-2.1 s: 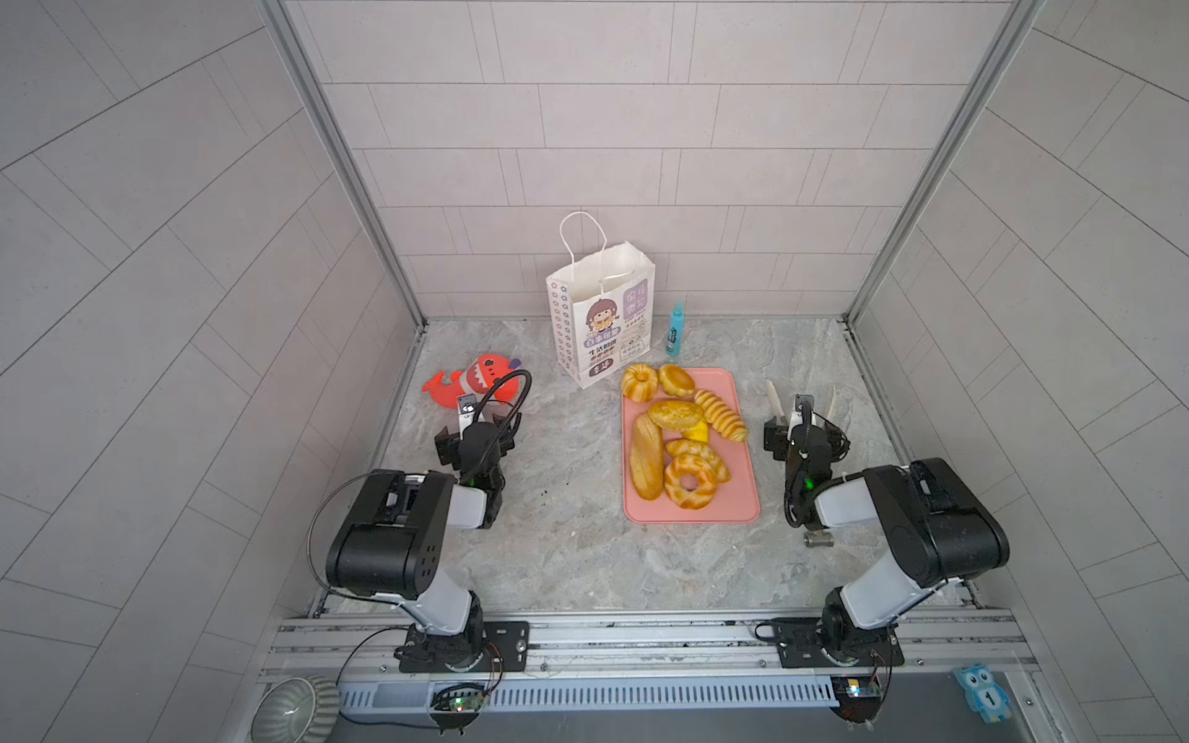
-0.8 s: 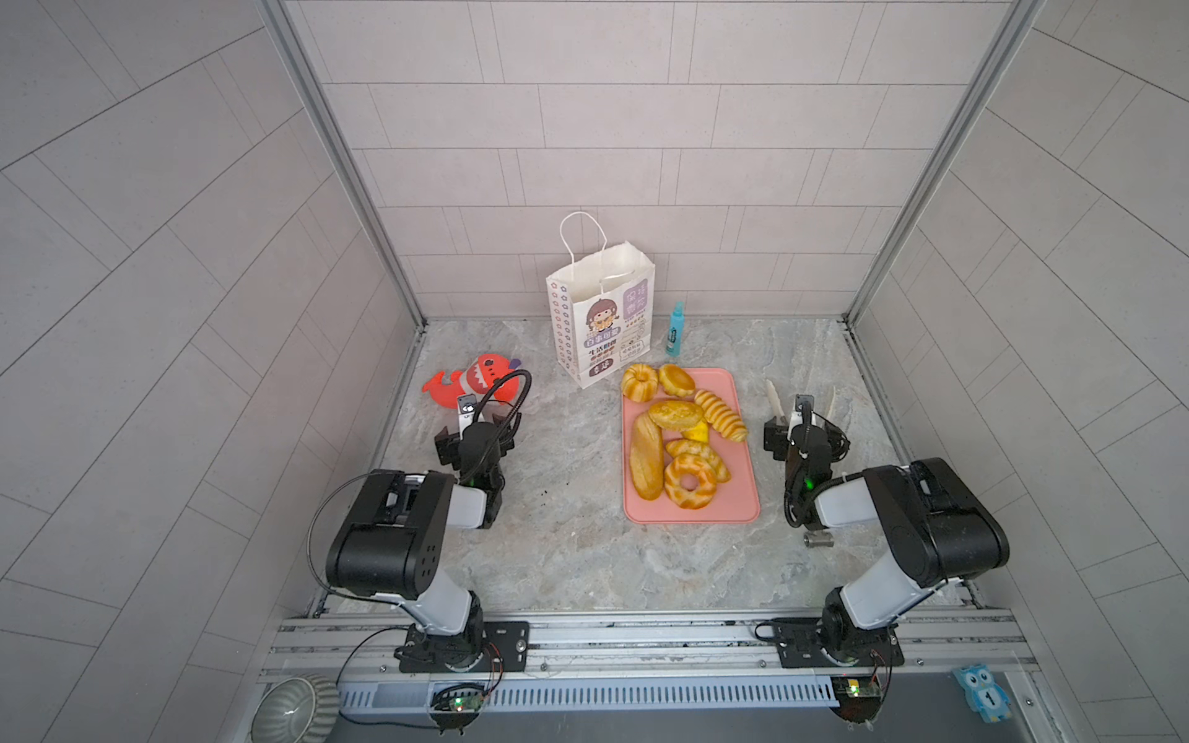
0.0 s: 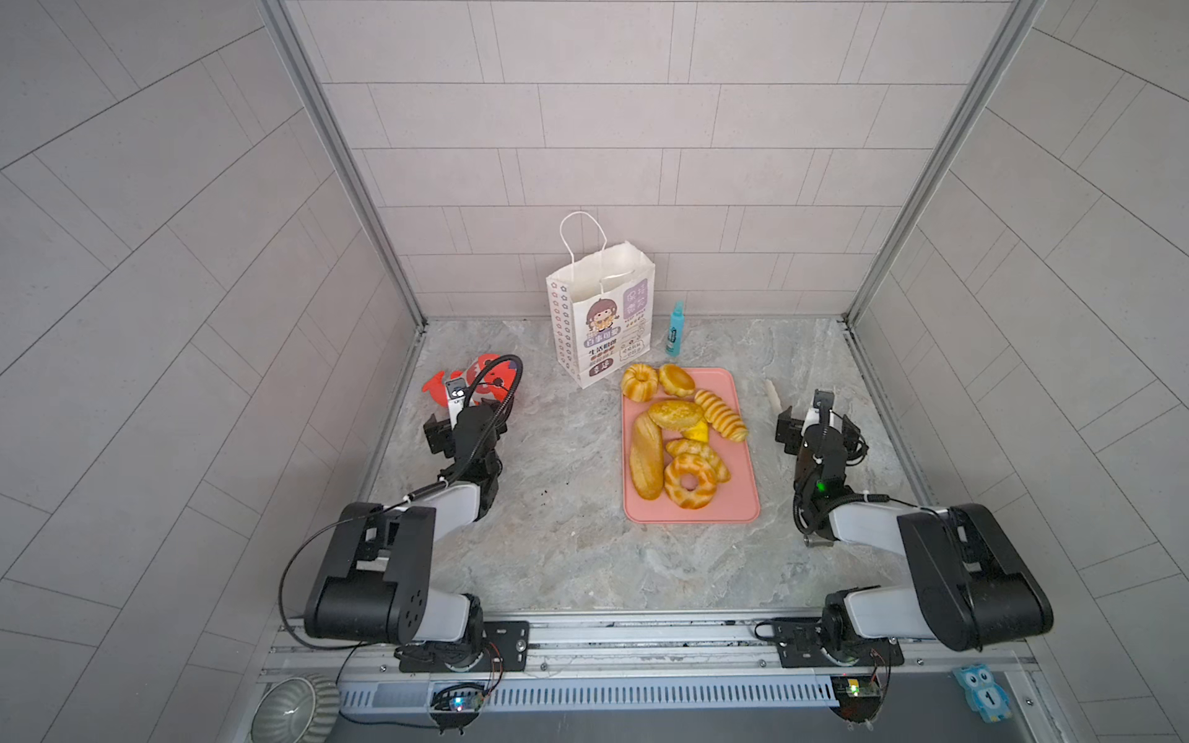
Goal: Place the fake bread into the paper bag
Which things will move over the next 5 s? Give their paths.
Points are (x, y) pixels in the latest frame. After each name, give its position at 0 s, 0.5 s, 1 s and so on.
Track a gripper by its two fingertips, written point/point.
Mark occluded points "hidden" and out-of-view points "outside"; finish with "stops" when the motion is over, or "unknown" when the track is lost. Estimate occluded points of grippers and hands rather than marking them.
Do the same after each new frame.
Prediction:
white paper bag: (602, 314) (602, 314) (602, 314) (602, 314) (602, 314) (602, 314) (602, 314) (602, 314) (599, 311) (585, 315) (558, 304)
left gripper: (431, 420)/(502, 403) (406, 397)/(483, 377) (455, 319)/(494, 333) (493, 291)/(517, 312) (524, 278)/(540, 298) (555, 265)/(564, 283) (560, 265)/(566, 280) (559, 269)/(563, 280) (558, 276)/(560, 284) (546, 286)/(548, 294) (517, 291)/(519, 298)
right gripper: (782, 414)/(856, 424) (813, 383)/(883, 389) (796, 380)/(832, 366) (770, 381)/(798, 364) (745, 382)/(773, 366) (720, 383)/(748, 367) (714, 381)/(741, 366) (711, 379)/(739, 364) (722, 382)/(748, 365) (730, 402)/(756, 385) (729, 405)/(755, 387)

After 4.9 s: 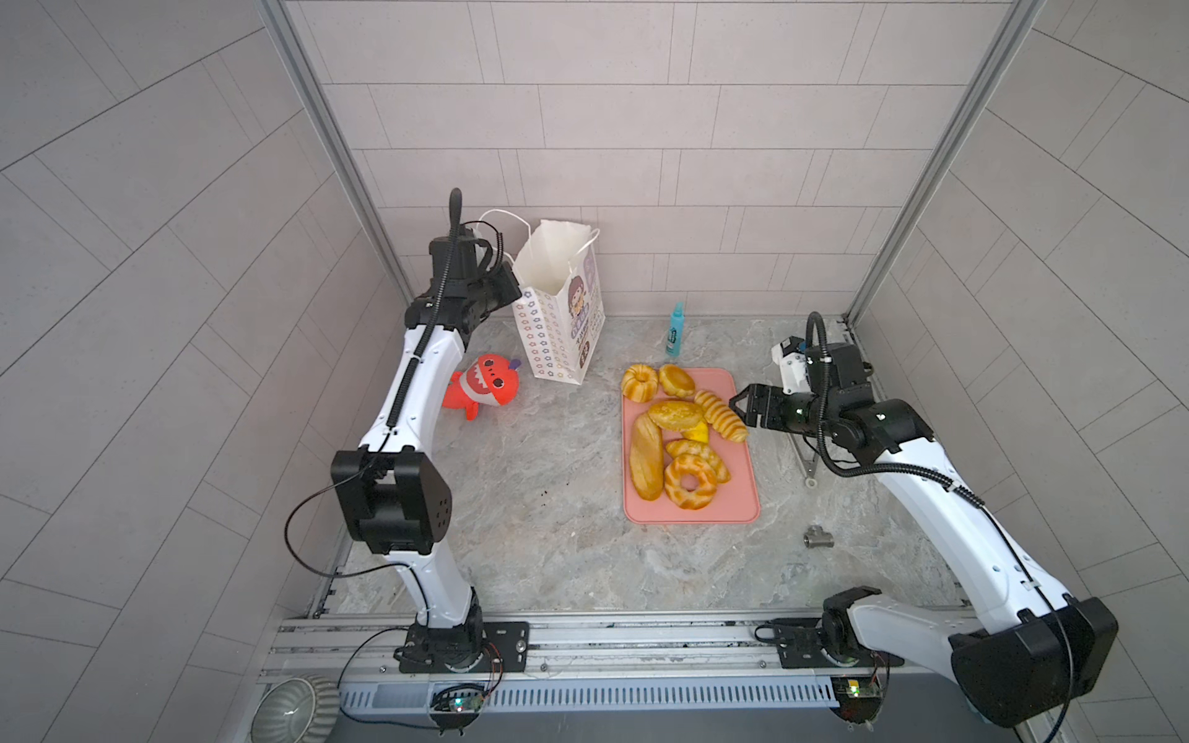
white paper bag: (559, 301) (549, 328) (542, 368) (539, 406) (541, 423) stops
left gripper: (518, 288)/(520, 295) (509, 315)/(511, 322) (500, 355)/(502, 362) (494, 398)/(496, 406) (498, 425)/(499, 433) (503, 427)/(507, 442) (502, 413)/(512, 441) (515, 396)/(524, 427) (519, 396)/(528, 429) (528, 399)/(535, 431) (529, 399)/(535, 433)
right gripper: (730, 405)/(756, 386) (718, 403)/(744, 387) (704, 399)/(731, 385) (694, 398)/(722, 385) (691, 398)/(719, 385) (696, 399)/(723, 385) (710, 400)/(736, 385) (772, 416)/(794, 398) (789, 449)/(805, 426) (780, 460)/(811, 442) (778, 448)/(817, 440)

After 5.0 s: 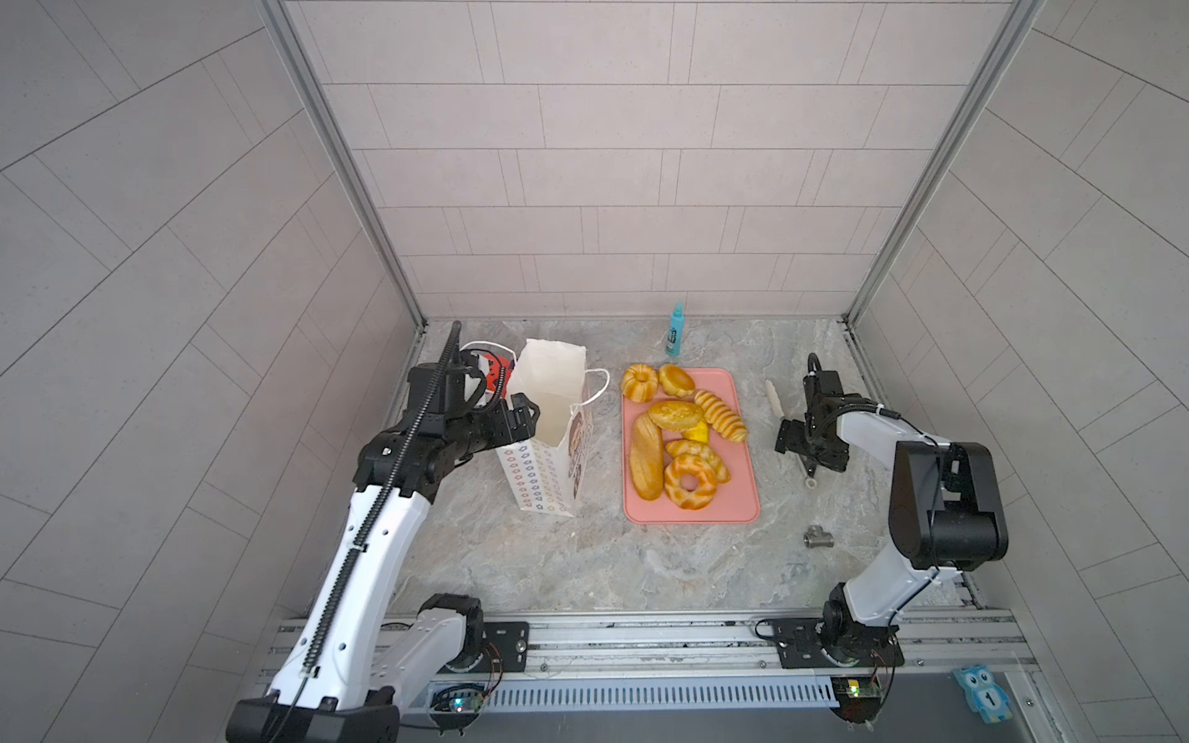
metal tongs with white tips: (803, 429) (806, 424) (806, 422) (805, 418) (804, 416) (808, 411) (811, 401) (781, 390) (751, 397) (738, 415) (736, 427)
right gripper: (778, 448)/(817, 440) (786, 437)/(825, 438) (782, 429)/(825, 435) (780, 434)/(823, 435) (788, 435)/(819, 435) (798, 429)/(819, 428) (803, 418)/(823, 413) (775, 409)/(795, 400) (746, 419)/(767, 406) (733, 435)/(754, 419) (731, 445)/(750, 427)

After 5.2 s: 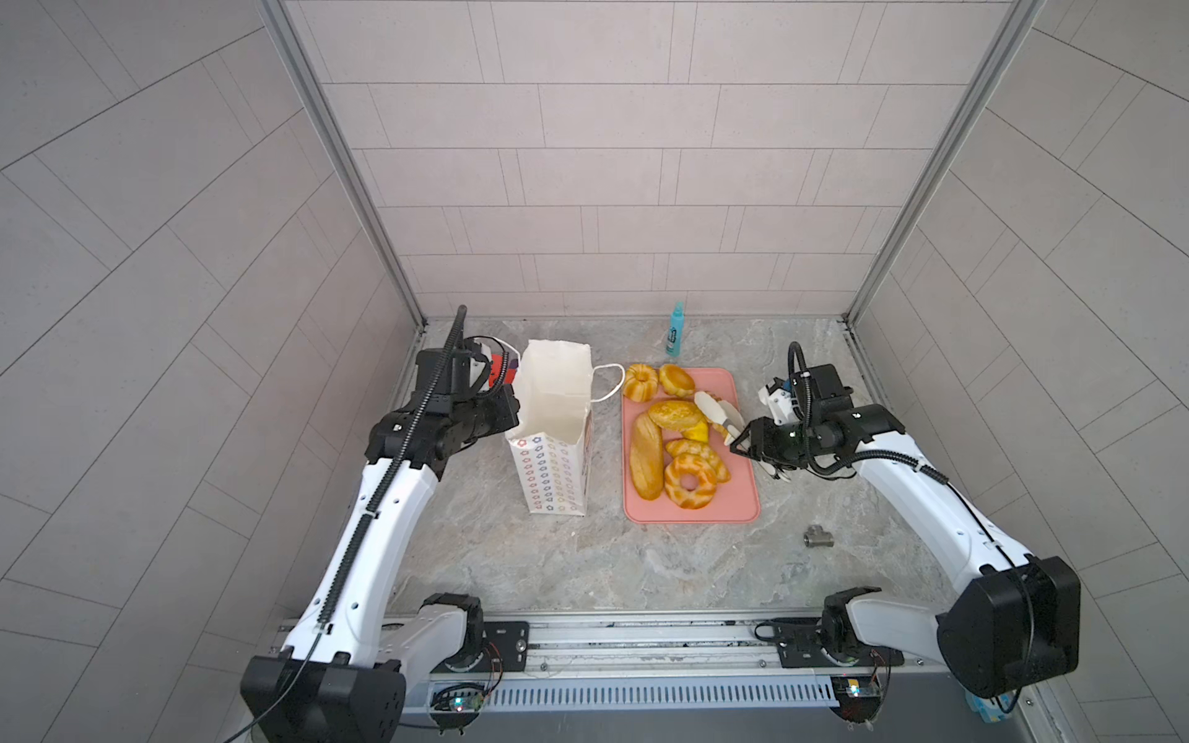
metal tongs with white tips: (736, 429) (730, 437) (726, 438) (724, 438) (724, 434) (729, 428) (737, 413) (747, 390) (751, 363) (738, 348) (693, 345)
oval golden bread roll: (674, 414) (674, 414) (674, 414) (674, 414) (676, 410) (680, 400) (688, 380) (697, 351) (699, 315) (681, 291) (626, 293)
right gripper: (732, 448)/(750, 429) (728, 451)/(747, 433) (723, 452)/(742, 435) (720, 451)/(739, 435) (721, 447)/(739, 432) (725, 441)/(742, 426) (733, 428)/(749, 414) (742, 409)/(759, 396) (746, 383)/(765, 370) (734, 369)/(754, 358) (695, 369)/(717, 358)

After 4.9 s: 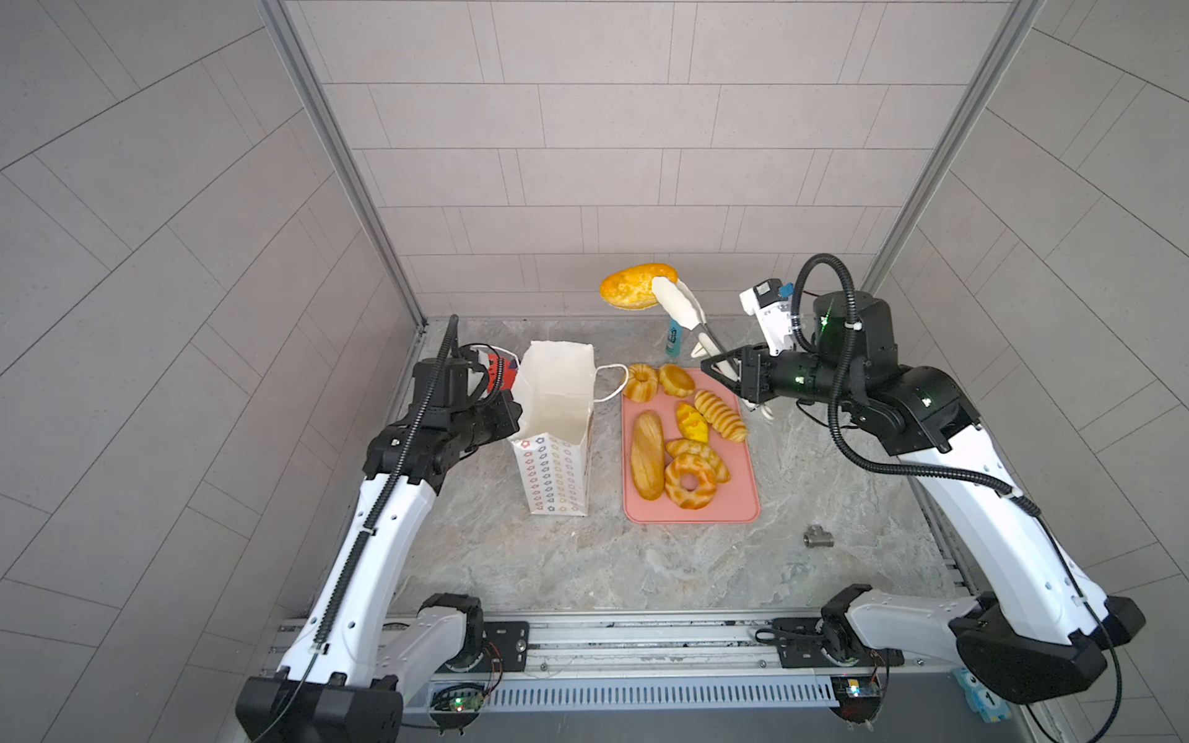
metal tongs with white tips: (704, 342) (667, 354) (646, 367) (632, 381) (623, 392) (619, 399) (619, 395) (620, 391) (624, 385) (642, 374) (679, 360)
oval golden bread roll: (639, 286) (592, 312) (573, 338) (566, 363) (565, 377) (565, 390) (565, 408) (565, 426) (566, 437) stops
right gripper: (704, 366)/(725, 355) (672, 378)/(693, 364) (653, 390)/(672, 371) (639, 401)/(658, 381) (631, 411)/(649, 390) (626, 417)/(645, 397) (625, 414)/(646, 392) (625, 411)/(648, 387) (628, 407)/(653, 382) (645, 398)/(671, 374) (680, 383)/(707, 366)

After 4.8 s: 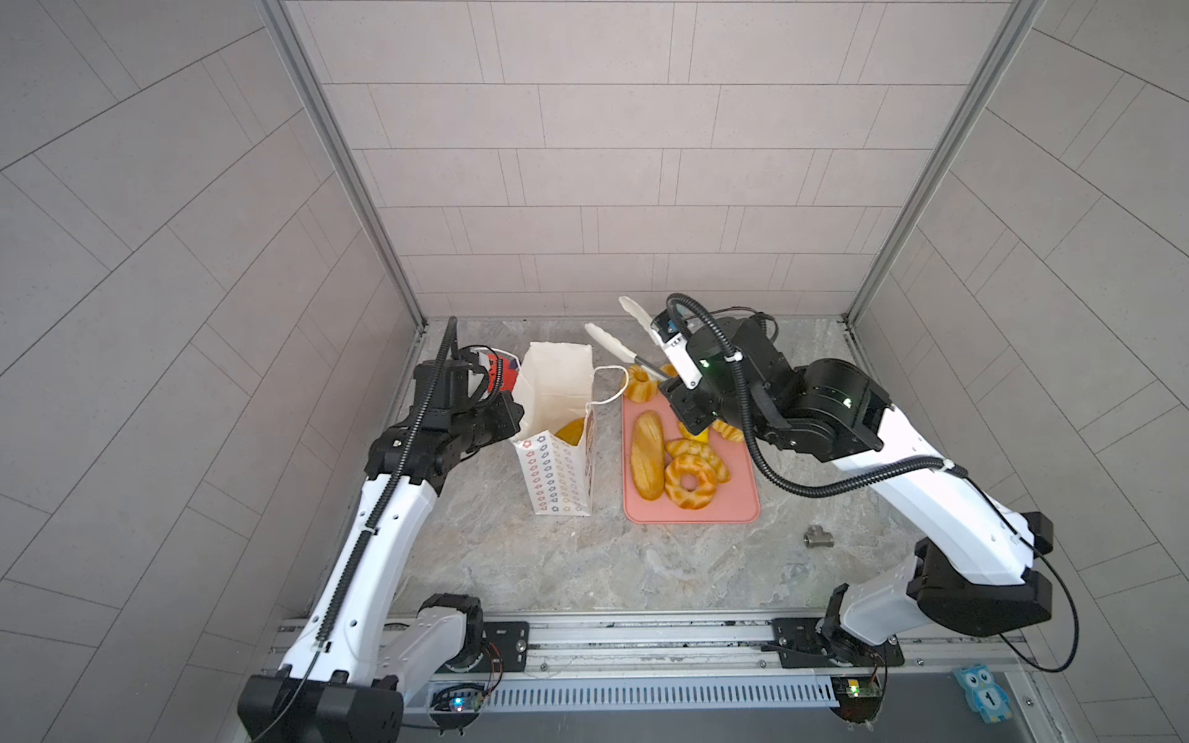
metal tongs with white tips: (660, 364) (708, 355) (730, 401) (731, 435) (738, 457) (749, 475) (755, 501) (754, 521) (744, 525) stops
right gripper: (663, 386)/(689, 368) (706, 377)/(734, 362) (726, 425)/(754, 409) (731, 456)/(756, 439) (738, 479)/(762, 462) (747, 495)/(771, 478) (752, 518)/(776, 502) (750, 538)/(772, 520) (740, 541)/(762, 523) stops

